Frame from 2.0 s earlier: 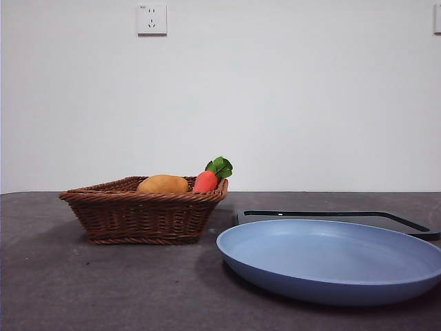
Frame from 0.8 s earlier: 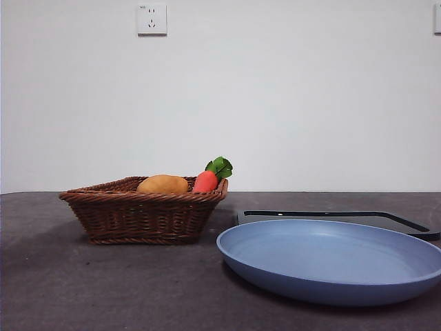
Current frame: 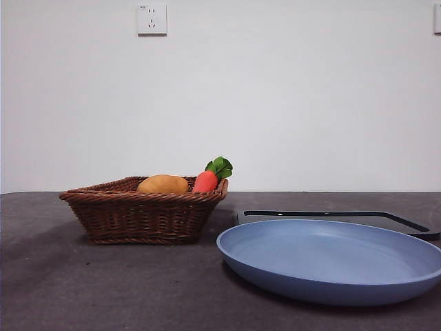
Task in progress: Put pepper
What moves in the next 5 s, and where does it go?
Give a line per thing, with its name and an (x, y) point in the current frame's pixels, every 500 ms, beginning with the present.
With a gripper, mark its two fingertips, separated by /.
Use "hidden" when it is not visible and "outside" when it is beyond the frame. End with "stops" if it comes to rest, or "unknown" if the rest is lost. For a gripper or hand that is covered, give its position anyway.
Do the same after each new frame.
blue plate: (331, 262) (331, 262) (331, 262) (332, 258) (349, 193) (378, 93) (381, 85) (381, 85) (381, 86) (375, 103) (315, 133)
green pepper: hidden hidden hidden hidden hidden hidden hidden hidden (156, 195) (145, 118) (239, 70)
left gripper: outside outside outside outside outside (100, 127)/(139, 118) (126, 192)/(161, 192) (129, 212)/(156, 212) (132, 199)/(153, 200) (119, 119)/(143, 126) (212, 85)/(238, 81)
right gripper: outside (402, 188)/(440, 200) (389, 241)/(416, 247) (398, 244)/(408, 247) (400, 226)/(409, 229) outside outside outside outside outside (377, 134)/(386, 138)

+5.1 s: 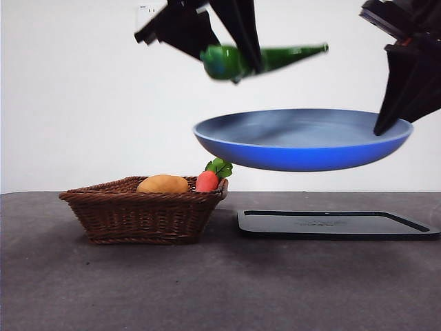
blue plate: (303, 139) (297, 139) (297, 135) (293, 138) (311, 180) (318, 208) (320, 212) stops
green pepper: (258, 61) (269, 128) (270, 123) (273, 127) (301, 175) (310, 203) (311, 206) stops
left gripper: (231, 78)/(257, 72) (231, 131)/(267, 138) (223, 124)/(271, 126) outside outside outside outside outside outside outside outside
right gripper: (377, 134)/(386, 138) (373, 133)/(381, 136) (374, 132)/(382, 136) (365, 137)/(373, 141) (369, 180)/(376, 183) (375, 209)/(383, 214) outside outside outside outside outside

